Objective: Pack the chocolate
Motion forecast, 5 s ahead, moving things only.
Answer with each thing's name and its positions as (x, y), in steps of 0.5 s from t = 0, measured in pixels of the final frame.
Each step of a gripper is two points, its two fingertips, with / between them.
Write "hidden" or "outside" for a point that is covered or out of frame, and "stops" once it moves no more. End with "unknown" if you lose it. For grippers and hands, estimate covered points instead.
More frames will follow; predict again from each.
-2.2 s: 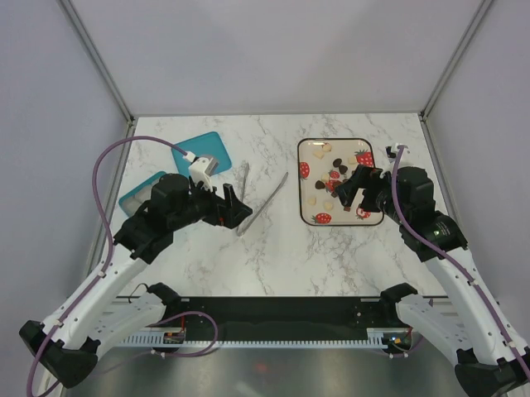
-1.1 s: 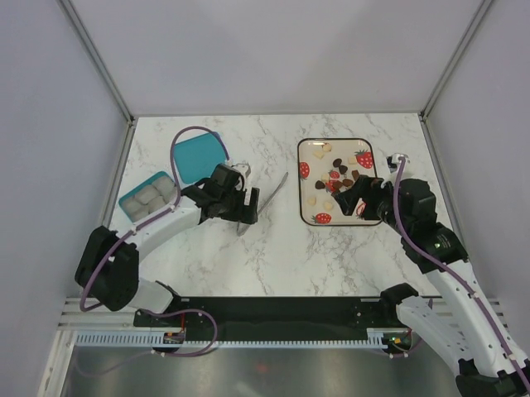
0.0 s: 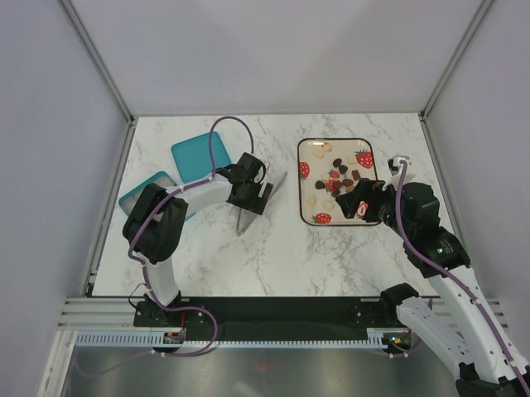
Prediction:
metal tongs: (255, 199) (255, 200) (254, 199) (251, 198) (264, 202) (289, 206) (296, 208) (296, 209) (294, 209) (263, 198) (204, 200)
white chocolate piece: (311, 200) (311, 200) (311, 200) (311, 200) (311, 200) (311, 200) (311, 200) (311, 200) (311, 200) (278, 185) hidden
robot's left gripper: (241, 204)/(261, 212) (242, 206)/(259, 213) (241, 206)/(255, 213) (240, 204)/(252, 210) (253, 209)/(264, 215) (282, 209)/(293, 217) (285, 211)/(296, 218) (287, 213)/(295, 219) (287, 213)/(294, 218) (265, 202)/(272, 206) (183, 201)/(191, 198)
robot's right gripper: (338, 198)/(364, 197) (339, 198)/(364, 198) (340, 199)/(365, 199) (341, 205)/(367, 205) (346, 200)/(374, 201) (350, 201)/(377, 202) (352, 201)/(380, 202) (352, 201)/(380, 202) (352, 203)/(379, 203) (343, 208)/(368, 206) (330, 216)/(353, 212)

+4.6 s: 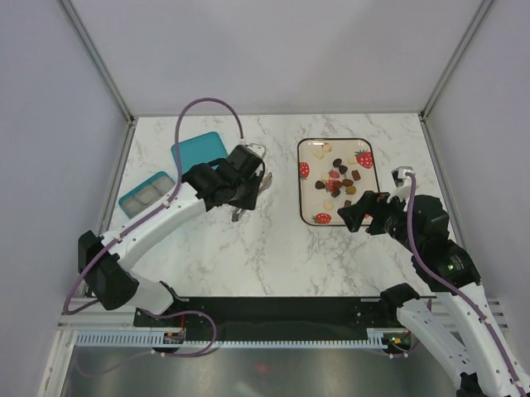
metal tongs: (252, 195) (185, 201) (165, 210) (168, 214) (169, 214) (175, 208) (229, 195) (287, 199) (318, 209) (319, 214) (316, 219)
robot's left gripper: (245, 200)/(253, 202) (171, 199)/(179, 196) (169, 228)/(177, 225) (173, 227)/(181, 223) (175, 226)/(185, 222) (174, 219)/(185, 215) (204, 194)/(214, 193) (286, 202)/(297, 206) (312, 216)/(323, 222) (311, 216)/(323, 222) (307, 225)/(318, 231)
robot's right gripper: (339, 210)/(364, 208) (327, 217)/(350, 212) (324, 219)/(347, 213) (324, 218)/(347, 212) (325, 218)/(348, 212) (326, 217)/(349, 211) (329, 213)/(354, 208) (338, 202)/(365, 197) (348, 200)/(376, 195) (351, 202)/(380, 197) (352, 202)/(381, 197)

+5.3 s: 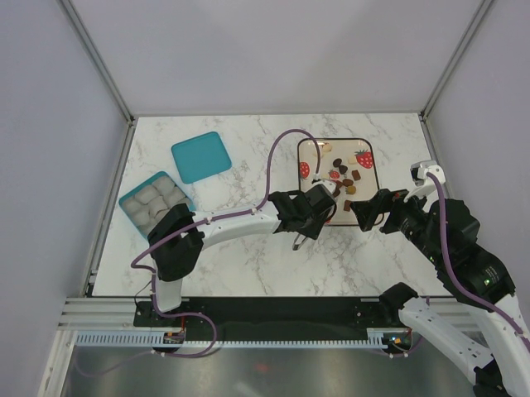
metal tongs: (314, 222) (313, 223) (289, 212) (217, 213) (163, 226) (164, 225) (169, 220) (171, 219) (171, 217) (177, 206) (233, 192)
robot's left gripper: (305, 226)/(316, 232) (306, 228)/(314, 231) (282, 217)/(291, 219) (197, 220)/(206, 218) (168, 234)/(176, 230) (162, 235)/(171, 231) (166, 231)/(174, 227) (167, 231)/(176, 227) (166, 231)/(177, 227) (164, 216)/(176, 211) (198, 189)/(209, 187)
robot's right gripper: (352, 202)/(381, 197) (352, 202)/(381, 197) (352, 203)/(381, 198) (342, 208)/(370, 202) (340, 209)/(367, 202) (340, 209)/(368, 202) (341, 208)/(369, 201) (341, 208)/(369, 201) (343, 208)/(371, 200) (343, 208)/(371, 200) (338, 206)/(367, 200)

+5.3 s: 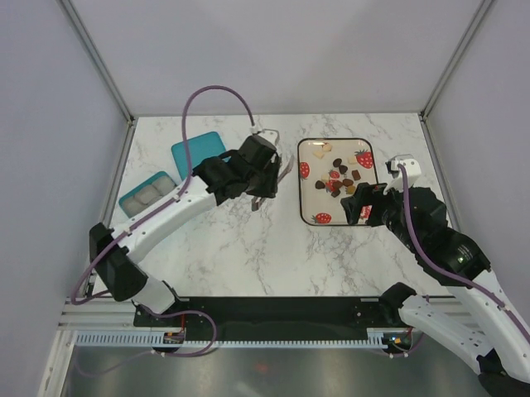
metal tongs: (272, 182) (305, 191) (306, 198) (305, 202) (297, 199) (282, 194) (176, 200) (158, 214) (157, 222) stops
robot's left gripper: (264, 186)/(276, 189) (296, 195)/(307, 200) (298, 202)/(309, 207) (298, 205)/(308, 210) (297, 202)/(305, 205) (276, 199)/(284, 201) (181, 205)/(189, 202) (157, 229)/(165, 224) (154, 239)/(162, 235) stops
robot's right gripper: (343, 200)/(373, 195) (347, 196)/(378, 193) (350, 196)/(381, 193) (352, 196)/(383, 193) (353, 197)/(384, 194) (351, 198)/(382, 194) (339, 212)/(366, 204) (339, 217)/(365, 206) stops

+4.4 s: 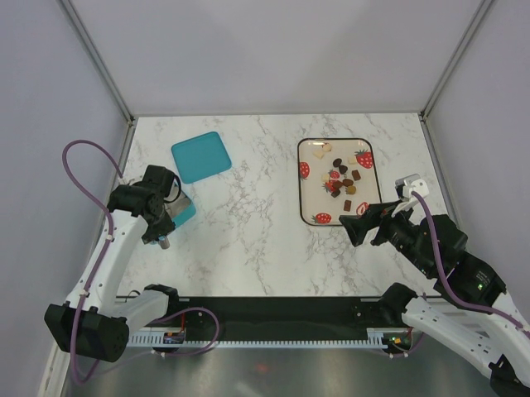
metal tongs: (157, 222) (157, 222) (168, 195) (222, 197) (292, 210) (314, 211) (316, 209) (316, 208) (316, 208) (313, 205) (293, 194)
dark square chocolate: (335, 194) (335, 194) (335, 194) (335, 194) (335, 194) (337, 192) (337, 190) (337, 190) (336, 189) (331, 189) (308, 179)
robot's left gripper: (153, 240)/(163, 235) (152, 240)/(164, 234) (163, 203)/(174, 198) (239, 179)/(250, 180) (288, 211)/(298, 217) (307, 212)/(316, 220) (307, 210)/(316, 217) (308, 210)/(317, 216) (310, 209)/(318, 215) (310, 209)/(316, 213) (303, 201)/(308, 205)
robot's right gripper: (341, 216)/(368, 205) (341, 216)/(368, 205) (340, 216)/(367, 208) (335, 214)/(364, 209) (351, 198)/(382, 198) (361, 195)/(394, 195) (366, 194)/(400, 196) stops

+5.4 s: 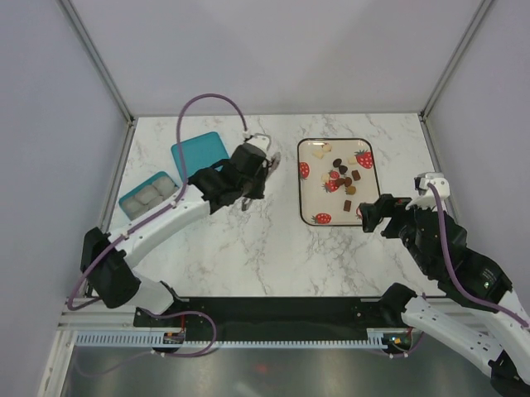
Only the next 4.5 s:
metal tongs: (261, 180) (170, 195) (150, 208) (149, 209) (149, 209) (149, 201) (176, 190) (251, 199) (306, 211) (323, 215)
dark square chocolate: (272, 163) hidden hidden hidden hidden hidden hidden hidden (145, 218) (145, 218)
robot's left gripper: (257, 185)/(263, 187) (168, 203)/(174, 201) (149, 221)/(155, 218) (145, 224)/(153, 221) (144, 225)/(153, 221) (143, 211)/(153, 206) (174, 194)/(185, 191) (248, 199)/(259, 202) (303, 214)/(315, 221) (322, 218)/(334, 225)
robot's right gripper: (361, 204)/(392, 204) (347, 211)/(377, 207) (343, 215)/(371, 209) (344, 215)/(373, 207) (346, 214)/(375, 206) (344, 213)/(373, 206) (342, 210)/(373, 204) (354, 198)/(387, 197) (377, 188)/(411, 191) (386, 190)/(420, 194)

